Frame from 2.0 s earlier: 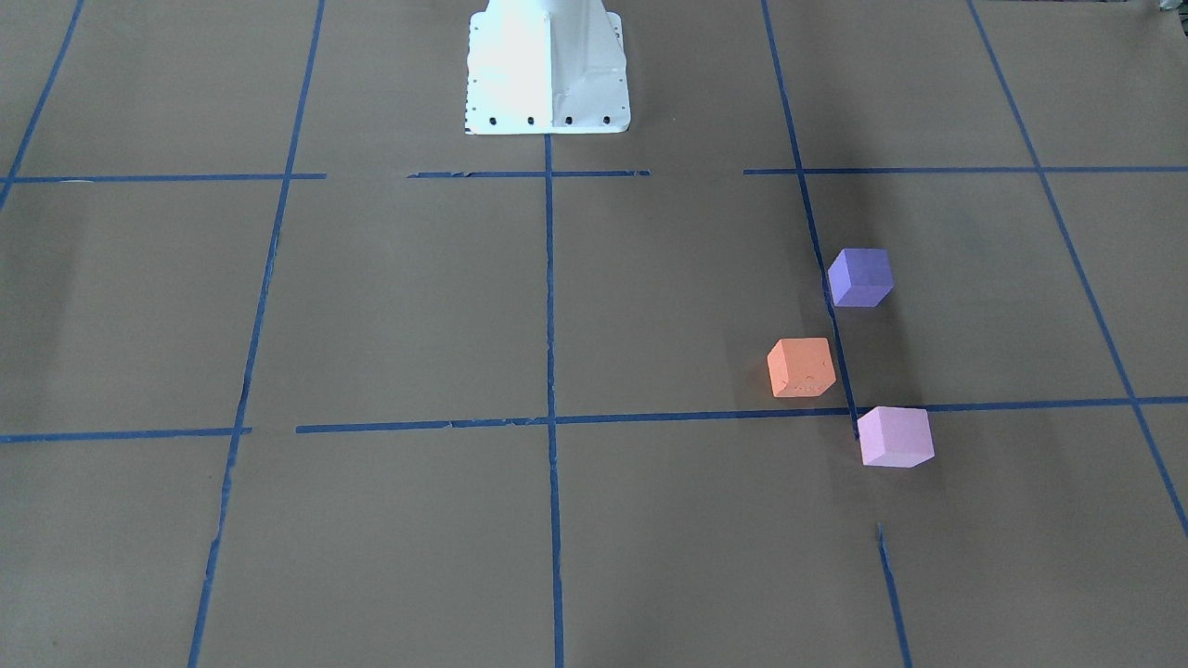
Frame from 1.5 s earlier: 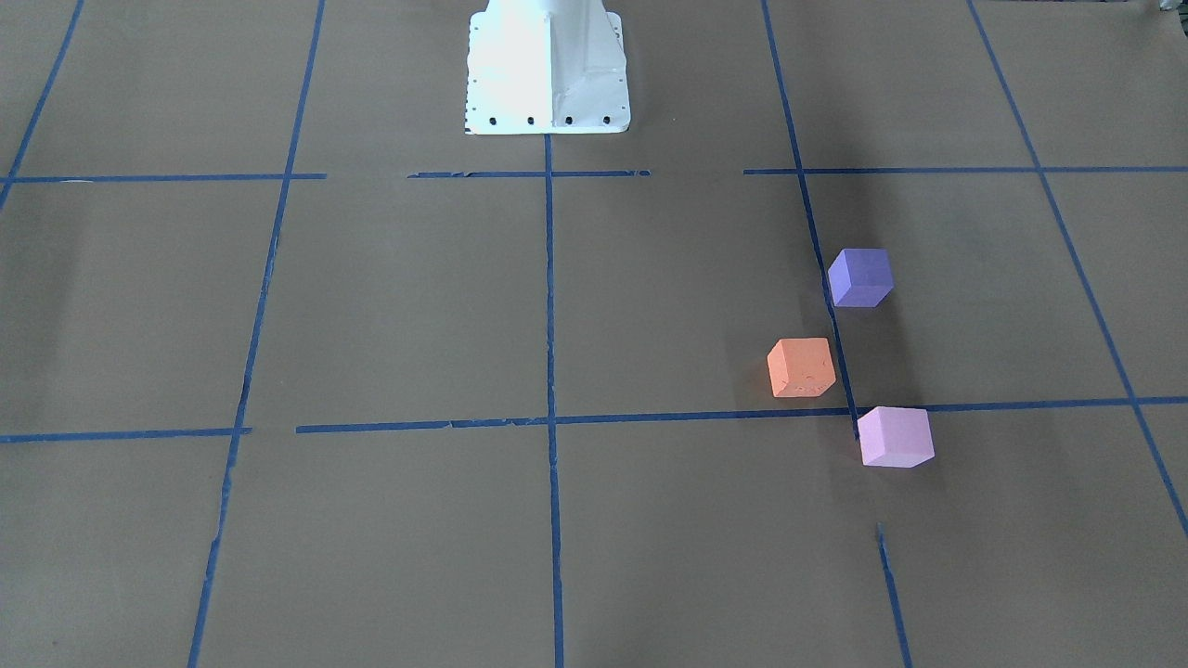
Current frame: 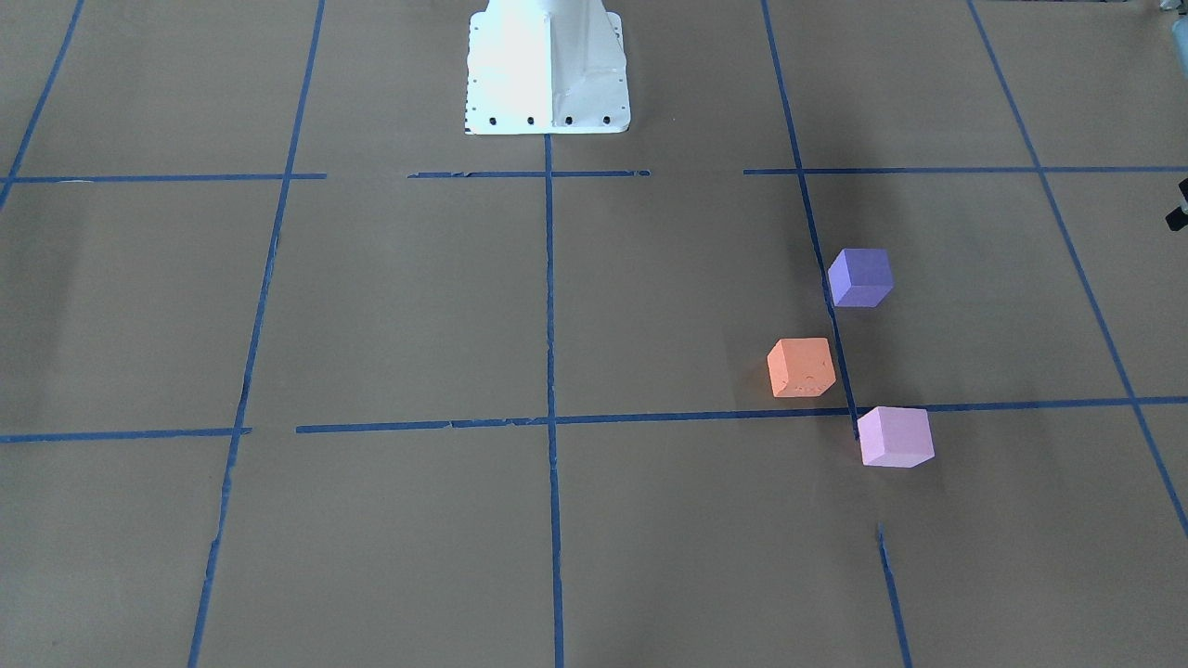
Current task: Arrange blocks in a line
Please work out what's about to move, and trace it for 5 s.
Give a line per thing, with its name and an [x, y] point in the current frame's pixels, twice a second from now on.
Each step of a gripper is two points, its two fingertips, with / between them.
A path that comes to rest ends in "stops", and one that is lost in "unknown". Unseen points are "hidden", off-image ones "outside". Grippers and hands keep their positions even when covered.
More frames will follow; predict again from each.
orange block: [802, 367] [802, 367] [802, 367] [802, 367] [802, 367] [802, 367] [802, 367] [802, 367] [802, 369] [802, 370] [829, 359]
robot's left gripper: outside/[1167, 227] outside/[1141, 250] [1092, 304]/[1024, 284] [932, 337]/[868, 312] [846, 365]/[784, 341] [831, 364]/[770, 347] [833, 361]/[772, 349] [832, 360]/[774, 353] [824, 364]/[769, 360] [818, 369]/[771, 366] [836, 370]/[796, 368]

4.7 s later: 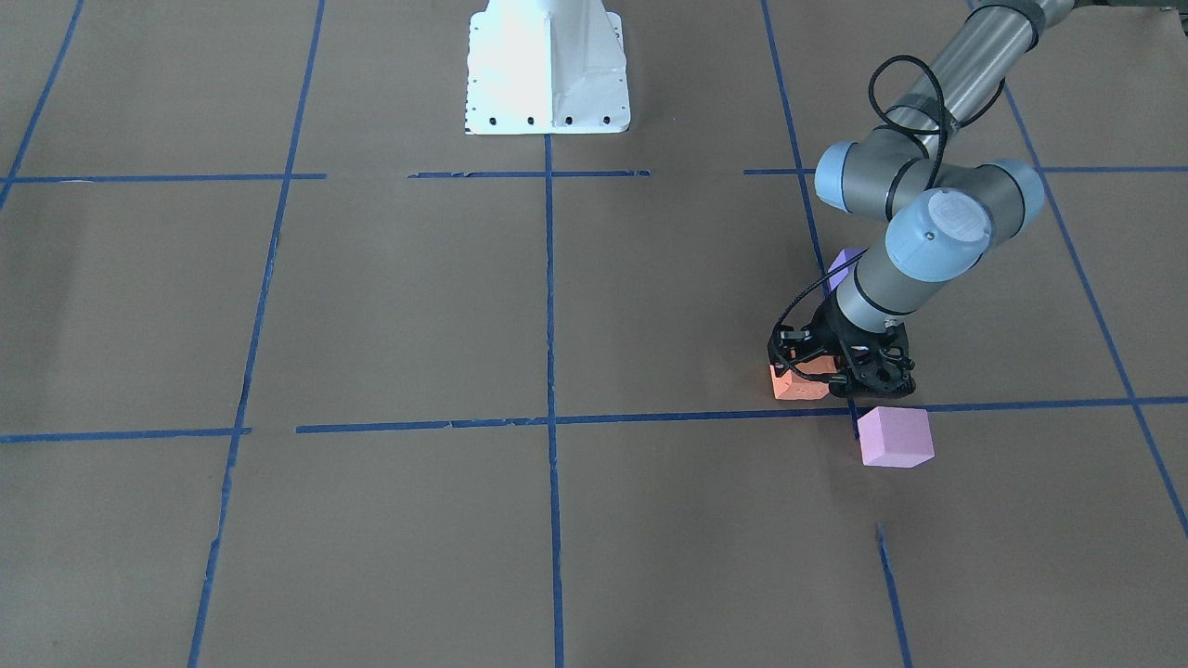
orange block: [802, 371] [850, 349] [901, 325] [905, 333] [899, 348] [895, 352] [891, 356] [889, 358] stops
robot's left gripper: [817, 371]/[777, 369] [860, 351]/[820, 349] [917, 319]/[877, 315] [917, 341]/[877, 337] [913, 349]/[874, 346] [910, 358]/[870, 355] [906, 360]/[868, 357] [901, 360]/[863, 356] stops

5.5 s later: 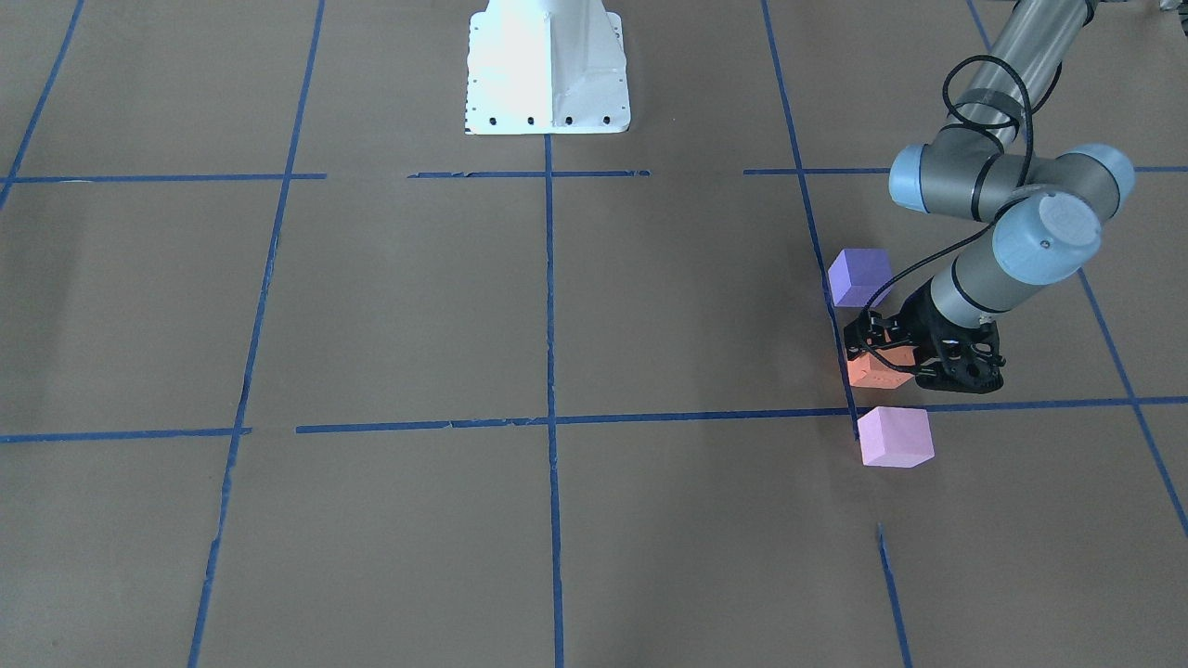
robot's left gripper: [904, 359]/[849, 354] [905, 357]/[846, 350] [907, 356]/[847, 349] [926, 359]/[864, 353] [968, 349]/[902, 343] [1122, 349]/[1047, 339] outside/[1168, 321] outside outside outside outside

